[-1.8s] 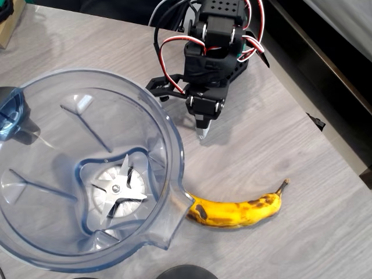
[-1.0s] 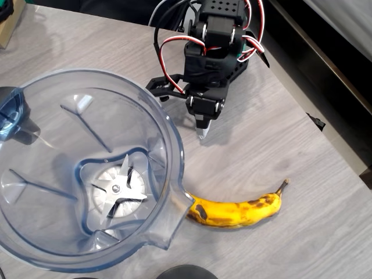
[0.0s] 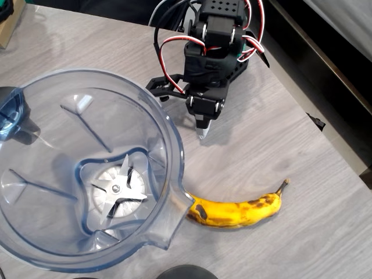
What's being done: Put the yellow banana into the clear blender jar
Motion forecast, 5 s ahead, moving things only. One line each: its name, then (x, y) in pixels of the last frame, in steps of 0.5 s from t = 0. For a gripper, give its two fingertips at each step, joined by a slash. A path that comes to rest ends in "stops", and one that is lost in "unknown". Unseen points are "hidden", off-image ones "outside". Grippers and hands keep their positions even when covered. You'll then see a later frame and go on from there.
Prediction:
yellow banana with brown spots: (230, 210) (230, 210) (230, 210) (230, 210) (230, 210) (230, 210) (230, 210) (230, 210) (242, 206) (257, 201) (271, 196)
gripper: (199, 141)/(199, 141) (203, 141)/(203, 141) (211, 142)/(211, 142) (221, 146)/(221, 146) (231, 156)/(231, 156) (262, 179)/(261, 176) (252, 207)/(251, 180) (234, 212)/(236, 185) (234, 216)/(235, 202) (243, 213)/(243, 203) (293, 206)/(289, 196)

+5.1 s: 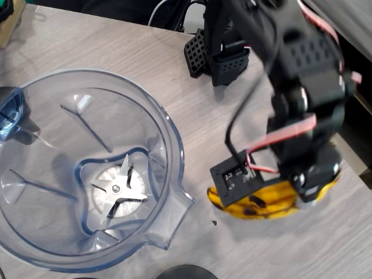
yellow banana with brown spots: (274, 195) (328, 187) (236, 137) (151, 176) (86, 220) (103, 215) (93, 214) (94, 212) stops
gripper: (304, 206)/(298, 197) outside (247, 147)/(254, 152) (38, 215)/(60, 216) (55, 233)/(72, 230) (88, 221)/(119, 210) (73, 238)/(109, 223) (92, 247)/(120, 223) (171, 125)/(176, 123) (206, 127)/(206, 127) (204, 150)/(204, 150)

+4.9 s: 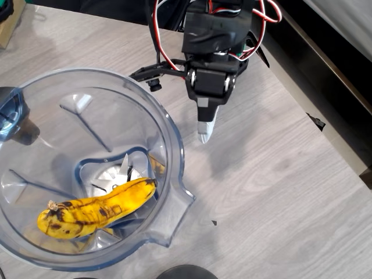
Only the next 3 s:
gripper: (201, 149)/(201, 149) (202, 147)/(203, 147) (205, 144)/(205, 144) (196, 140)/(196, 140) (195, 139)/(195, 139) (200, 140)/(200, 140) (200, 140)/(200, 140)

